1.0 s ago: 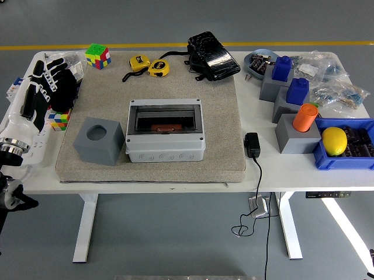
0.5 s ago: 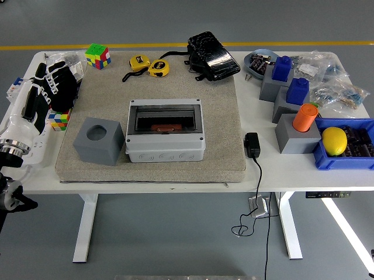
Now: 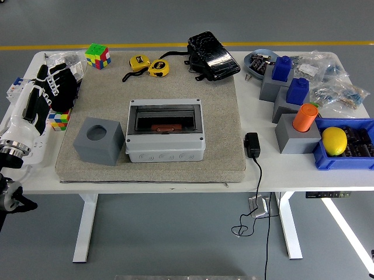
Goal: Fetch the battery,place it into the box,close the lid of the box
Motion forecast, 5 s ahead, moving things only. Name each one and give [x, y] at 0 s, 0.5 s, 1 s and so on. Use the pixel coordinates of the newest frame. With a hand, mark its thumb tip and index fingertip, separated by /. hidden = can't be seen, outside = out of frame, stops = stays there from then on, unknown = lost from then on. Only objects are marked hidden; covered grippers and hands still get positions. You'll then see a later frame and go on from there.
left hand: [44, 66]/[65, 65] [46, 68]/[66, 66] [46, 67]/[65, 65] [45, 65]/[63, 63] [47, 66]/[64, 64] [50, 68]/[64, 65] [55, 70]/[61, 62] [61, 75]/[61, 63] [63, 77]/[61, 64] stops

